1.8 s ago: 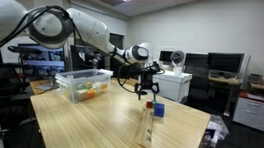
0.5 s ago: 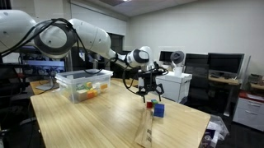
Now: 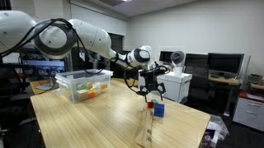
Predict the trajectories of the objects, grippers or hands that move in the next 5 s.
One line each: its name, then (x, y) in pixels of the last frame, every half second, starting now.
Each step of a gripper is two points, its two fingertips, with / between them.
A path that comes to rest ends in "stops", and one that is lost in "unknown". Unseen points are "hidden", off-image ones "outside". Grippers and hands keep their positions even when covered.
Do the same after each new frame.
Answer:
small red block: (150, 105) (150, 104) (149, 104) (145, 92) (126, 69) (100, 55) (83, 76) (88, 86) stops
small green block: (155, 104) (155, 104) (154, 104) (150, 92) (130, 69) (104, 57) (90, 67) hidden hidden hidden hidden
small light blue block: (154, 102) (154, 102) (154, 102) (150, 90) (130, 67) (105, 55) (89, 69) (79, 88) stops
gripper: (162, 100)/(147, 102) (159, 102)/(145, 104) (157, 104)/(145, 105) (154, 96)/(145, 97) (133, 68)/(125, 67) (108, 58)/(100, 55) (93, 57)/(82, 50) (110, 67)/(98, 63) (152, 87)/(137, 87) (168, 104)/(151, 105) (167, 111)/(152, 112)

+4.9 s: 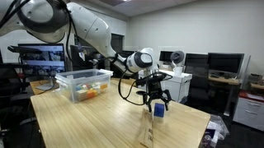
large dark blue cube: (159, 110) (150, 95) (141, 79) (122, 80) (100, 84) (89, 86) stops
long brown paper packet: (146, 129) (146, 129) (146, 129) (146, 129) (146, 129) (146, 129) (146, 129) (146, 129) (146, 129) (144, 119) (138, 97)
gripper: (167, 110)/(152, 112) (165, 109)/(155, 110) (148, 82)/(141, 83) (118, 62)/(111, 62) (96, 61)/(86, 59) (124, 75)/(110, 74) (154, 98)/(136, 100) (163, 111)/(143, 113) (154, 124)/(137, 124) (151, 126)/(143, 126) (155, 111)/(155, 111)

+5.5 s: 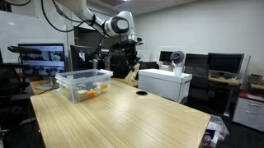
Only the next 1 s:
long brown paper packet: (132, 74) (102, 61) (85, 81)
gripper: (133, 72)/(133, 72) (102, 56)/(102, 56) (92, 59)/(84, 57)

